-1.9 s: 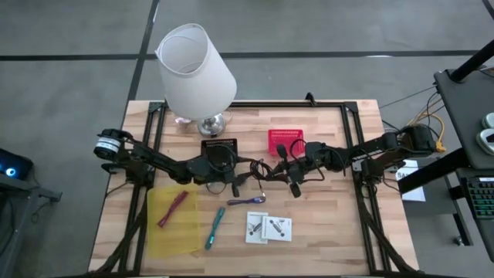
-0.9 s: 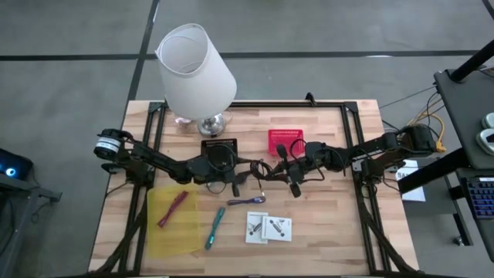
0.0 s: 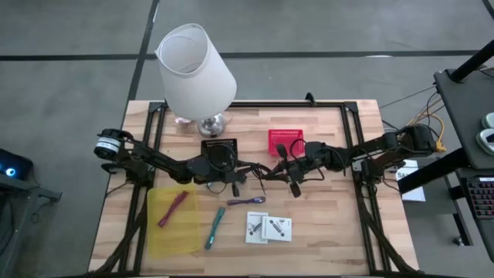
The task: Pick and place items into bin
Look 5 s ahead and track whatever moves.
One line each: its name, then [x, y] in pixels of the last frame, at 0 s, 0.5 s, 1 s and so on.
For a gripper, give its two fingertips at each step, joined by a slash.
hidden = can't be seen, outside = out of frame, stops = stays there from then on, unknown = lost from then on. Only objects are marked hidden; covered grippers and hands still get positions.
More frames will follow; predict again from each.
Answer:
black coiled cable: [261, 172] [261, 172] [260, 171] [258, 171] [253, 177] [248, 193] [244, 209] [231, 211] [219, 204] [207, 202] [192, 208]
robot's left gripper: [256, 163]/[256, 164] [255, 163]/[256, 164] [255, 162]/[255, 162] [252, 162]/[252, 162] [250, 167]/[250, 168] [247, 181]/[247, 182] [238, 198]/[238, 199] [226, 199]/[226, 199] [211, 188]/[211, 189] [200, 194]/[200, 194] [187, 202]/[187, 202]
robot's right gripper: [265, 179]/[265, 178] [266, 182]/[264, 177] [265, 174]/[263, 167] stops

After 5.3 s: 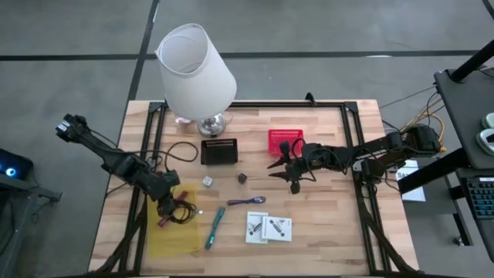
black coiled cable: [181, 212] [172, 211] [163, 210] [163, 212] [167, 218] [172, 223] stops
robot's left gripper: [176, 204]/[176, 205] [169, 201]/[170, 201] [163, 207]/[163, 208] [160, 208]/[161, 209] [174, 201]/[175, 202] [198, 180]/[198, 182] [206, 177]/[207, 187] [222, 193]/[221, 203] [231, 204]/[229, 215] [220, 218]/[222, 227] [212, 218]/[216, 226]

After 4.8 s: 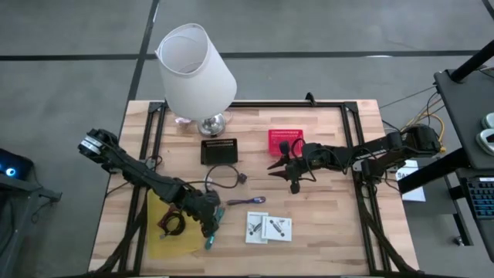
robot's left gripper: [214, 219]/[218, 227] [213, 216]/[216, 224] [216, 215]/[220, 223] [219, 211]/[222, 219] [218, 212]/[222, 219] [221, 207]/[224, 215] [222, 208]/[226, 216] [218, 209]/[223, 217] [216, 213]/[220, 221] [217, 214]/[219, 220] [218, 217]/[218, 218]

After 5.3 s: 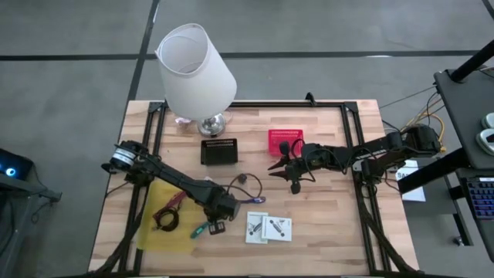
teal bundled cable: [207, 224] [213, 222] [223, 219] [216, 211] [200, 204] [179, 201] [169, 201] [168, 201] [174, 193] stops
robot's left gripper: [218, 217]/[218, 217] [225, 219]/[225, 219] [232, 219]/[232, 219] [230, 210]/[230, 210] [212, 197]/[212, 197] [189, 189]/[190, 190] [180, 192]/[180, 192] [181, 193]/[181, 193] [180, 192]/[181, 195] [184, 187]/[186, 194] [223, 190]/[224, 198]

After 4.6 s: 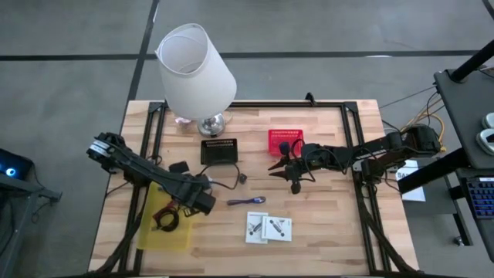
purple bundled cable: [246, 201] [246, 201] [246, 201] [246, 201] [246, 201] [246, 201] [246, 201] [245, 203] [244, 204] [245, 206] [242, 210]
robot's left gripper: [188, 185]/[190, 192] [231, 193]/[231, 201] [236, 190]/[236, 203] [238, 194]/[237, 208] [237, 198]/[237, 211] [237, 195]/[237, 208] [237, 198]/[237, 207] [237, 201]/[237, 206] [237, 205]/[237, 205] [239, 207]/[239, 207] [231, 208]/[231, 208]

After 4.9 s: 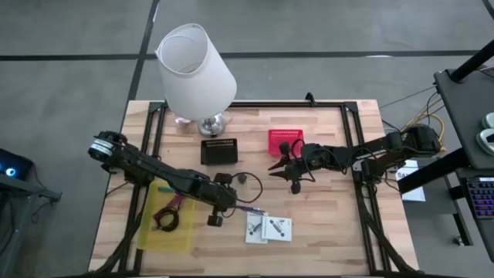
purple bundled cable: [245, 208] [227, 212] [203, 194] [184, 202] [167, 210] [162, 218] [161, 225] stops
robot's left gripper: [234, 206]/[234, 206] [216, 208]/[216, 208] [193, 198]/[193, 198] [174, 206]/[174, 206] [155, 206]/[155, 206] [155, 206]/[157, 207] [179, 193]/[180, 195] [202, 174]/[203, 179] [218, 171]/[217, 182] [217, 175]/[215, 187] [215, 176]/[213, 187]

